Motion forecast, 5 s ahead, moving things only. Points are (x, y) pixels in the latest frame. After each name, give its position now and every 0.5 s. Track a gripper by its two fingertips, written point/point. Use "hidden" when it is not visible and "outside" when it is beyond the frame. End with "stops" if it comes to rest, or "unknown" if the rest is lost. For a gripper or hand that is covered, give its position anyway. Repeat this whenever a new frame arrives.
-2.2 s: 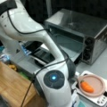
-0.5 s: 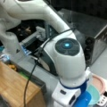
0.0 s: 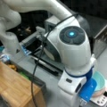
teal bowl: (94, 81) (94, 77) (94, 74) (94, 70) (93, 64) (89, 59) (80, 54) (70, 49) (63, 45) (60, 44) (60, 44)
gripper: (82, 91)/(83, 91) (84, 87)/(84, 86) (83, 84)/(84, 83) (83, 81)/(83, 80) (83, 74)/(83, 73) (80, 71)/(81, 70) (71, 62)/(71, 62) (59, 56)/(59, 56) (54, 53)/(54, 52) (51, 52)/(52, 52) (53, 52)/(53, 52)

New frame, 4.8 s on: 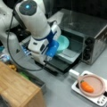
teal bowl: (60, 44) (59, 44) (59, 44) (60, 43) (61, 42) (62, 41) (61, 42) (61, 43) (61, 47) stops
gripper: (52, 52)/(52, 51) (53, 52)/(53, 52) (53, 52)/(54, 52) (55, 51)/(55, 50) (57, 48)/(57, 48) (58, 48)/(58, 48) (57, 49)/(57, 49) (57, 50)/(57, 49) (56, 53)/(58, 46) (55, 55)/(59, 44) (55, 54)/(62, 45)

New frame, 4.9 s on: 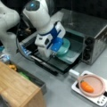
gripper: (54, 55)/(61, 45) (57, 55)/(65, 46) (61, 60)/(70, 50) (66, 65)/(75, 55) (71, 67)/(81, 57) (75, 72)/(85, 61) (76, 74)/(86, 63) (77, 77)/(86, 66) (79, 81)/(88, 69) (79, 83)/(88, 72) (79, 85)/(88, 74)

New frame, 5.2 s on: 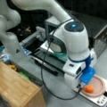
gripper: (79, 86)/(88, 75) (80, 89)/(89, 78) (82, 93)/(91, 82) (83, 94)/(92, 83) (83, 93)/(93, 83) (84, 93)/(93, 82) (83, 94)/(92, 83) (81, 94)/(90, 84) (81, 94)/(90, 84) (80, 93)/(89, 83) (82, 91)/(88, 84)

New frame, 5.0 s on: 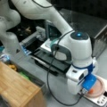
orange toy carrot: (86, 87) (86, 87) (87, 85) (88, 81) (88, 77) (89, 74) (90, 73) (90, 70) (88, 67) (84, 64) (79, 60)
gripper: (82, 91)/(88, 84) (83, 90)/(87, 85) (83, 88)/(87, 84) (84, 84)/(88, 79) (84, 81)/(88, 76) (84, 78)/(89, 73) (85, 75)/(90, 71) (86, 72)/(93, 68) (81, 68)/(89, 66) (78, 63)/(87, 62) (74, 59)/(82, 60)

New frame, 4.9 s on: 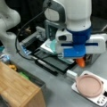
orange toy carrot: (80, 61) (74, 58) (67, 55) (62, 51) (57, 48) (56, 47) (55, 46) (56, 45) (57, 43) (58, 41) (58, 41)
gripper: (75, 60)/(84, 60) (69, 56)/(77, 58) (63, 53)/(70, 55) (56, 50)/(63, 52) (53, 47)/(59, 49) (52, 46)/(58, 48) (52, 46)/(57, 48) (53, 43)/(58, 46) (55, 41)/(60, 43) stops

